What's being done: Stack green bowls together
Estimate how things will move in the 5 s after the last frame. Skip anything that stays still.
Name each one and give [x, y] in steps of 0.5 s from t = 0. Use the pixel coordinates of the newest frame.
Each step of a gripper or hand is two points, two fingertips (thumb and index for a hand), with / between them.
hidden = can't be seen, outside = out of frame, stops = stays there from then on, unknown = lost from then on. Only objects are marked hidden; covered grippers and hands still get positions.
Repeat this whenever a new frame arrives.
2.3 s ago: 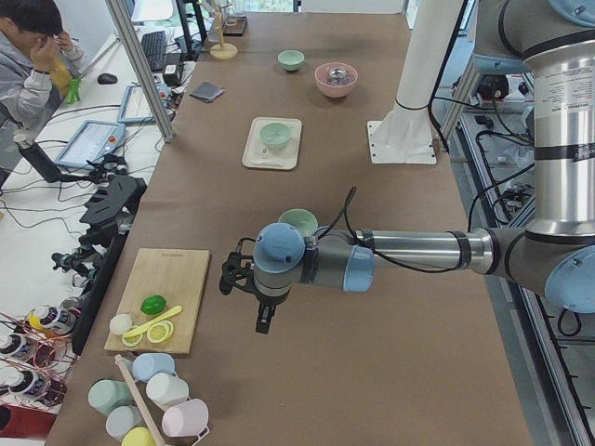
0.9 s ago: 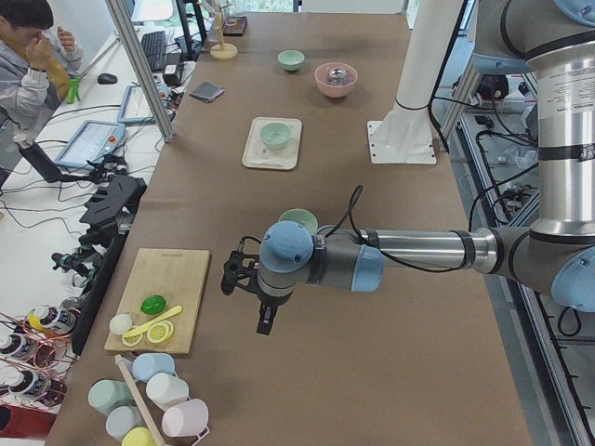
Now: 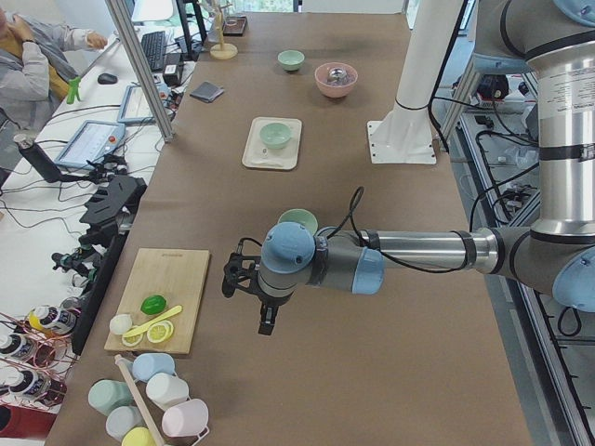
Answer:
green bowl: [291, 60] [291, 60] [291, 60] [291, 60] [291, 60] [290, 61] [288, 61] [285, 61] [277, 66] [263, 73] [260, 86]
hand on the left: [12, 24]/[16, 16] [17, 24]/[15, 22] [27, 33]/[23, 37] [50, 65]/[54, 72] [62, 79]/[71, 84] [64, 76]/[72, 78] [60, 68]/[68, 70] [56, 60]/[64, 62] [54, 57]/[61, 60] stops
hand on the right: [99, 46]/[107, 43] outside outside [59, 71]/[55, 74] [64, 72]/[65, 76] [67, 74]/[72, 79] [63, 74]/[65, 80] [59, 75]/[57, 81] [57, 75]/[53, 81] stops
robot's left gripper: [264, 325]/[272, 289] [265, 329]/[273, 293] [255, 303]/[264, 271] [244, 269]/[252, 242] [246, 246]/[253, 221] [246, 245]/[253, 220] [246, 245]/[253, 220] [250, 244]/[256, 218] [277, 241]/[279, 220] [292, 247]/[294, 230] [295, 246]/[296, 232]
robot's right gripper: [301, 6]/outside [301, 6]/outside [296, 6]/outside [290, 25]/[289, 18] [292, 46]/[290, 38] [290, 55]/[289, 47] [290, 58]/[290, 53] [289, 57]/[289, 56] [278, 59]/[278, 59] [267, 69]/[267, 68] [265, 83]/[265, 83]

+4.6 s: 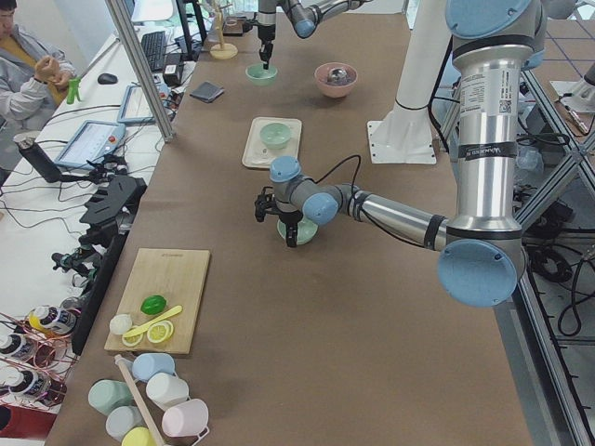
green bowl: [261, 74] [260, 88] [259, 101] [260, 111] [263, 120] [266, 126] [270, 129] [274, 132] hidden hidden [275, 133]
green bowl: [297, 227] [297, 227] [297, 227] [298, 223] [299, 217] [298, 210] [296, 202] [294, 193] [284, 162] [274, 134] [271, 123]
hand on the left: [51, 59]/[59, 62] [51, 56]/[59, 59] [51, 53]/[59, 56] [51, 53]/[59, 56] [52, 54]/[59, 57] [51, 54]/[58, 57] [47, 52]/[56, 56] [44, 49]/[53, 54] [43, 48]/[52, 54] [47, 56]/[56, 62] [57, 74]/[64, 82]
robot's left gripper: [293, 247]/[295, 230] [295, 247]/[296, 233] [293, 245]/[295, 233] [297, 236]/[297, 235] [299, 231]/[299, 230] [301, 227]/[301, 226] [302, 224]/[302, 223] [301, 219]/[301, 218] [286, 177]/[286, 176] [272, 136]/[272, 135] [272, 129]/[272, 129]
robot's right gripper: [266, 71]/[267, 70] [265, 85]/[265, 85] [264, 96]/[264, 96] [268, 107]/[268, 107] [269, 116]/[270, 116] [272, 119]/[272, 119] [275, 120]/[276, 120] [276, 122]/[277, 120] [272, 116]/[279, 110] [267, 81]/[275, 76] [269, 68]/[275, 62]

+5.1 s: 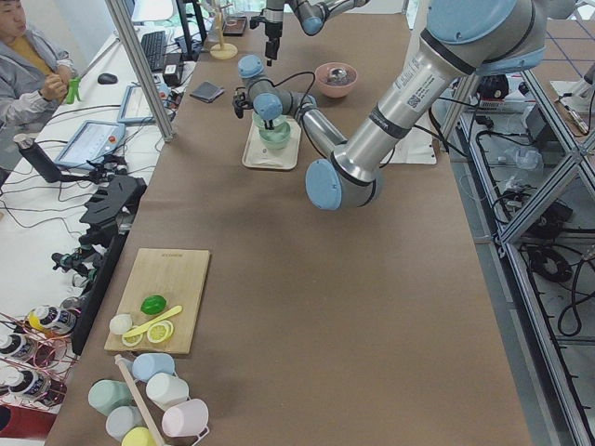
hand on the left: [59, 79]/[67, 87] [63, 88]/[69, 94] [65, 94]/[69, 100] [63, 96]/[68, 102] [62, 98]/[67, 103] [61, 98]/[67, 104] [61, 98]/[68, 104] [64, 98]/[71, 104] [65, 98]/[71, 105] [65, 96]/[71, 103] [66, 90]/[70, 97]
hand on the right: [61, 74]/[66, 82] [74, 74]/[80, 78] [82, 74]/[90, 75] [82, 74]/[89, 76] [81, 75]/[88, 76] [80, 75]/[87, 76] [79, 74]/[87, 75] [77, 72]/[86, 75] outside outside outside
robot's left gripper: [272, 130]/[272, 129] [275, 129]/[275, 129] [276, 130]/[276, 129] [276, 132]/[276, 131] [272, 135]/[270, 118] [257, 155]/[258, 133] [246, 219]/[256, 196] [243, 276]/[257, 250] [246, 303]/[262, 275] [253, 306]/[267, 277] [253, 305]/[267, 276]
robot's right gripper: [270, 67]/[275, 61] [270, 67]/[274, 61] [270, 67]/[274, 61] [270, 66]/[274, 60] [268, 62]/[273, 56] [269, 41]/[272, 35] [278, 22]/[278, 14] [280, 15]/[279, 7] stops

